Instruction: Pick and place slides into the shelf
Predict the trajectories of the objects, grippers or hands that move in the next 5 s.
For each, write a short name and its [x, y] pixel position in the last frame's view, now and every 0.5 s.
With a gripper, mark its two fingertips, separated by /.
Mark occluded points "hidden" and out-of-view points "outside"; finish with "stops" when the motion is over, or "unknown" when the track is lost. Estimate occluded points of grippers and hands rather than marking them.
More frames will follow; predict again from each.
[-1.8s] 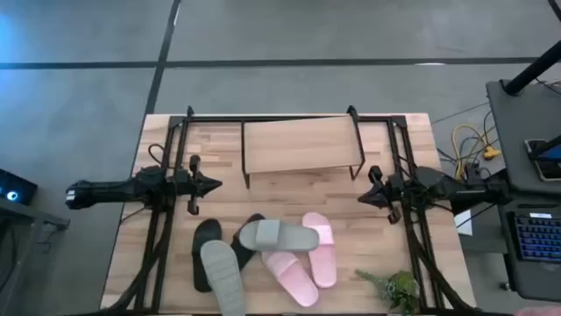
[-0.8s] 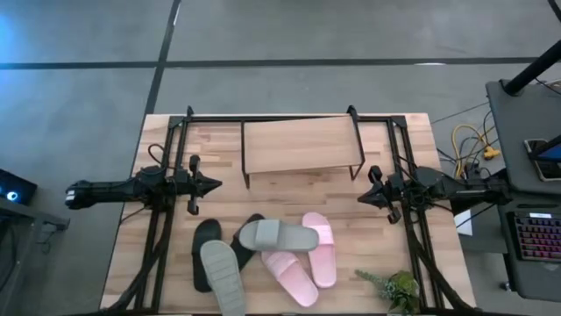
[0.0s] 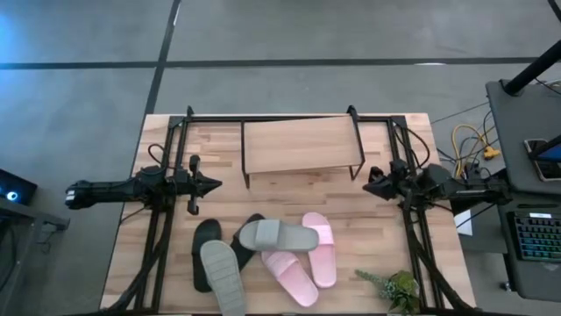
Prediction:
gray slide sandal: [279, 236] [279, 236] [279, 236] [279, 236] [279, 236] [279, 236] [282, 236] [282, 236] [280, 234] [296, 215] [316, 181]
robot's left gripper: [222, 184]/[222, 184] [210, 166]/[210, 166] [199, 163]/[199, 163] [207, 168]/[207, 168] [214, 182]/[214, 182] [216, 186]/[216, 186] stops
robot's right gripper: [363, 188]/[363, 188] [370, 154]/[370, 154] [343, 174]/[343, 174] [304, 214]/[304, 214] [288, 222]/[289, 223] [278, 231]/[282, 233] [275, 228]/[282, 233] [276, 227]/[284, 230] [259, 232]/[267, 233] [278, 218]/[279, 218] [308, 148]/[308, 149]

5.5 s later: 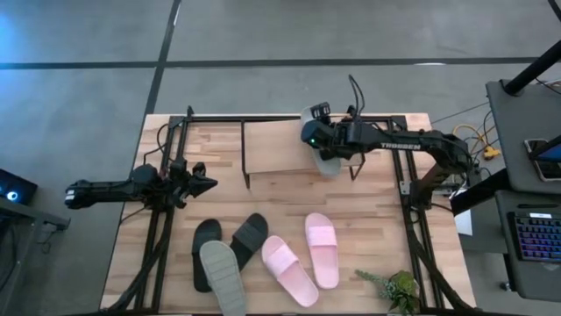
robot's right gripper: [315, 122]/[316, 125] [313, 126]/[314, 130] [309, 122]/[312, 130] [306, 121]/[312, 131] [314, 151]/[325, 151] [334, 160]/[337, 160] [345, 150]/[345, 150] [335, 153]/[335, 153] [330, 158]/[330, 158] [328, 159]/[328, 159] [324, 164]/[324, 164]

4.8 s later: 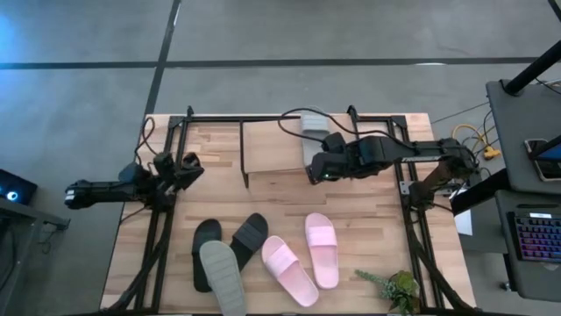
gray slide sandal: [224, 279] [224, 279] [224, 279] [224, 279] [224, 279] [224, 279] [224, 279] [238, 264] [254, 245] [268, 236] [284, 226]
black slide sandal: [245, 244] [245, 244] [245, 244] [245, 244] [245, 244] [245, 244] [245, 244] [249, 235] [253, 224] [255, 221] [256, 218]
robot's left gripper: [206, 171]/[206, 171] [220, 185]/[216, 188] [220, 200]/[219, 202] [220, 254]/[220, 257] [214, 288]/[216, 289] [207, 296]/[212, 299] [206, 292]/[212, 296] [223, 282]/[229, 285] [243, 249]/[248, 254] [262, 236]/[267, 243] [284, 215]/[289, 222]
robot's right gripper: [324, 162]/[324, 162] [324, 174]/[324, 174] [327, 186]/[327, 186] [341, 189]/[341, 189] [346, 181]/[346, 181] [346, 180]/[346, 180] [346, 177]/[346, 177] [346, 177]/[346, 177] [347, 177]/[347, 177] [349, 176]/[349, 176] [351, 174]/[351, 174]

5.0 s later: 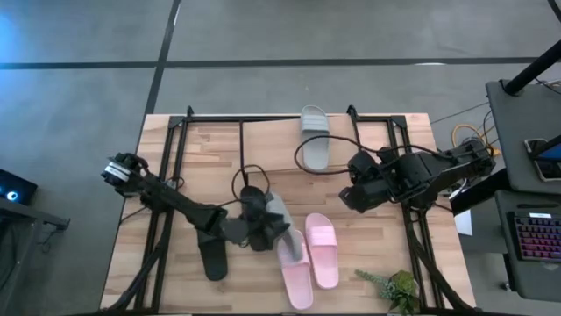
gray slide sandal: [284, 226] [298, 220] stops
robot's left gripper: [284, 215]/[289, 222] [285, 224]/[289, 232] [270, 224]/[275, 233] [282, 213]/[287, 219] [260, 233]/[263, 238] [245, 236]/[247, 241] [229, 226]/[230, 230] [219, 220]/[219, 224] [216, 217]/[216, 221] stops
robot's right gripper: [351, 174]/[351, 174] [361, 168]/[361, 168] [361, 188]/[361, 188] [363, 192]/[363, 192] [329, 227]/[329, 227] [319, 221]/[319, 221] [291, 222]/[296, 226] [281, 216]/[287, 221] [285, 215]/[291, 220] [276, 232]/[282, 229] [297, 216]/[297, 208]

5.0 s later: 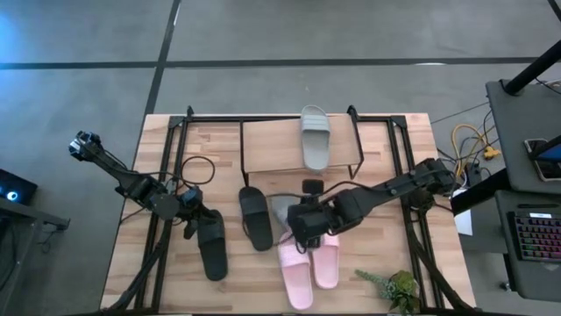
gray slide sandal: [298, 220] [298, 220] [298, 220] [298, 220] [298, 220] [298, 220] [292, 203] [284, 182] [279, 147] [288, 139] [288, 140]
robot's left gripper: [216, 217]/[216, 221] [217, 216]/[217, 220] [218, 217]/[218, 222] [218, 218]/[219, 222] [219, 218]/[219, 223] [219, 218]/[219, 223] [219, 219]/[219, 223] [219, 219]/[219, 223] [221, 213]/[222, 217] [221, 183]/[223, 186] [221, 179]/[223, 183]
robot's right gripper: [297, 216]/[297, 208] [296, 222]/[293, 215] [295, 223]/[291, 212] [294, 221]/[289, 209] [289, 218]/[284, 207] [288, 212]/[286, 207] [292, 209]/[292, 208] [285, 182]/[286, 182] [282, 130]/[283, 130] [287, 121]/[288, 121] [284, 130]/[284, 124]

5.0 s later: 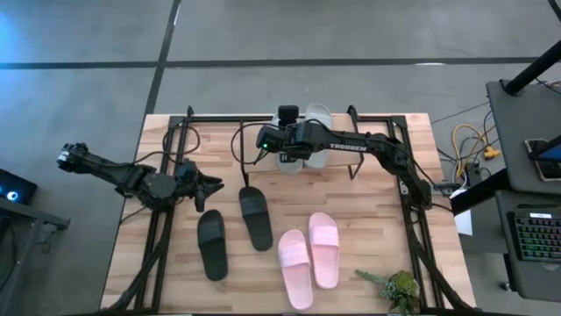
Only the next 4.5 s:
robot's right gripper: [284, 130]/[284, 124] [292, 132]/[294, 124] [291, 133]/[294, 125] [323, 123]/[328, 118] [337, 117]/[338, 116] [332, 123]/[333, 122] [323, 143]/[324, 142] [294, 184]/[295, 183] [289, 180]/[290, 179] [290, 175]/[291, 174]

